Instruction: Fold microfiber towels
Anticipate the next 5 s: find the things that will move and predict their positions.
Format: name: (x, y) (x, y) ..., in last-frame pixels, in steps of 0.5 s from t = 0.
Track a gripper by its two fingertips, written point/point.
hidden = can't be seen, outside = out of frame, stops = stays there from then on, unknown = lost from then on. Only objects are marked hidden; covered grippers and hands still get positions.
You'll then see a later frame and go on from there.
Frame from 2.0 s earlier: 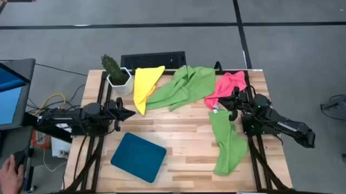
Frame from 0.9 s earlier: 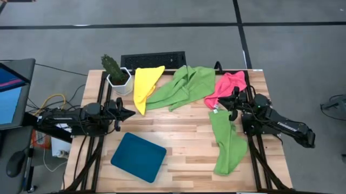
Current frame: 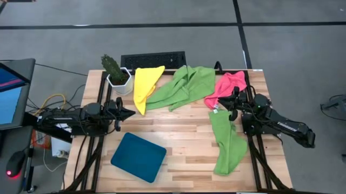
robot's left gripper: (136, 113)/(136, 113) (135, 105)/(135, 105) (129, 96)/(129, 96) (137, 95)/(138, 99) (145, 92)/(147, 97) (143, 92)/(144, 97) (142, 92)/(144, 97) (148, 94)/(149, 98) (150, 99)/(151, 103) (151, 100)/(151, 104) (153, 100)/(153, 100)
robot's right gripper: (217, 101)/(218, 98) (219, 98)/(220, 95) (225, 91)/(225, 88) (211, 87)/(213, 82) (188, 81)/(191, 74) (184, 81)/(186, 75) (184, 83)/(187, 77) stops

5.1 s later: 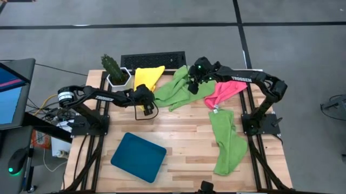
green microfiber towel: (172, 89) (172, 91) (170, 94) (168, 96) (167, 97) (167, 98) (167, 98) (167, 97) (168, 98) (170, 99) (171, 94)
robot's left gripper: (154, 100)/(154, 100) (156, 103)/(156, 103) (158, 109)/(158, 109) (157, 113)/(157, 113) (157, 115)/(157, 115) (157, 115)/(157, 115) (157, 115)/(157, 115) (157, 115)/(157, 115) (154, 111)/(154, 112) (153, 105)/(153, 105) (152, 93)/(152, 93)
robot's right gripper: (186, 84)/(188, 78) (182, 92)/(183, 85) (176, 97)/(175, 89) (171, 102)/(170, 94) (170, 104)/(167, 98) (170, 105)/(167, 99) (169, 105)/(167, 101) (169, 100)/(169, 100) (168, 95)/(168, 95) (172, 93)/(172, 92) (182, 81)/(182, 80)

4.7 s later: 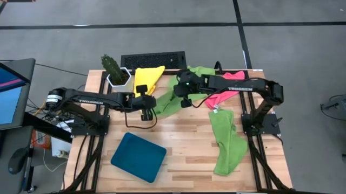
green microfiber towel: (171, 99) (172, 92) (207, 104) (193, 100) (191, 100) (191, 100) (191, 100) (191, 100) (190, 100) (183, 97) (174, 92)
robot's left gripper: (153, 101)/(153, 101) (149, 88)/(149, 88) (159, 98)/(159, 98) (169, 95)/(170, 101) (178, 97)/(180, 105) (179, 97)/(183, 104) (178, 101)/(181, 107) (178, 98)/(182, 104) (178, 97)/(178, 97) (167, 92)/(168, 92) (152, 83)/(152, 83)
robot's right gripper: (175, 88)/(175, 88) (188, 76)/(188, 76) (192, 79)/(193, 79) (192, 80)/(192, 80) (192, 77)/(192, 77) (192, 76)/(192, 76) (192, 76)/(192, 76) (192, 76)/(192, 76) (193, 77)/(193, 77) (198, 79)/(198, 79) (197, 86)/(197, 86)

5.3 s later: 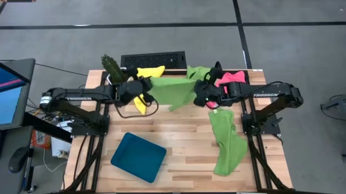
green microfiber towel: (171, 91) (177, 71) (180, 99) (181, 101) (183, 103) stops
robot's left gripper: (152, 76)/(152, 76) (152, 59)/(152, 59) (156, 100)/(156, 100) (163, 113)/(163, 113) (166, 99)/(166, 99) (167, 98)/(167, 98) (167, 99)/(167, 99) (165, 102)/(165, 102) (163, 105)/(163, 105) stops
robot's right gripper: (200, 79)/(200, 79) (205, 66)/(206, 66) (200, 99)/(200, 98) (184, 114)/(186, 106) (171, 116)/(172, 108) (165, 108)/(168, 101) (167, 102)/(170, 97) (167, 104)/(169, 99) (169, 101)/(170, 98) (164, 105)/(164, 101) (163, 103)/(164, 102)

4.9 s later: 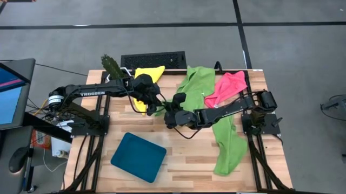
green microfiber towel: (184, 106) (184, 106) (184, 107) (184, 108) (184, 108) (184, 108) (183, 107) (184, 103) (178, 97) (170, 84) (174, 59)
robot's left gripper: (163, 105)/(163, 105) (163, 105)/(163, 105) (162, 96)/(163, 101) (161, 98)/(162, 104) (162, 104)/(164, 110) (163, 107)/(165, 113) (161, 105)/(164, 110) (161, 104)/(161, 104) (149, 87)/(149, 87) (146, 64)/(146, 64) (145, 48)/(145, 48)
robot's right gripper: (163, 104)/(164, 102) (163, 102)/(163, 101) (178, 94)/(178, 94) (183, 90)/(183, 90) (182, 87)/(182, 87) (182, 87)/(182, 87) (183, 87)/(183, 87) (186, 85)/(186, 85) (192, 80)/(192, 80) (196, 58)/(196, 57) (200, 44)/(200, 44)

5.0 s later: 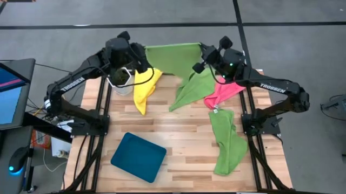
green microfiber towel: (174, 59) (174, 84) (171, 104) (171, 107) (173, 91) (174, 73) (172, 83) (179, 68) (183, 66) (180, 99) (178, 107)
robot's left gripper: (145, 48)/(145, 48) (147, 95)/(147, 95) (144, 122)/(144, 122) (144, 132)/(144, 132) (149, 71)/(149, 71) (147, 66)/(147, 66) (149, 61)/(149, 61) (152, 41)/(152, 41) (153, 59)/(153, 59) (151, 113)/(151, 113) (151, 126)/(151, 126)
robot's right gripper: (200, 44)/(200, 44) (198, 86)/(199, 85) (194, 121)/(194, 120) (193, 127)/(194, 127) (209, 65)/(210, 64) (209, 57)/(210, 57) (203, 65)/(203, 65) (212, 42)/(213, 41) (213, 61)/(213, 61) (202, 111)/(203, 111) (202, 123)/(202, 122)

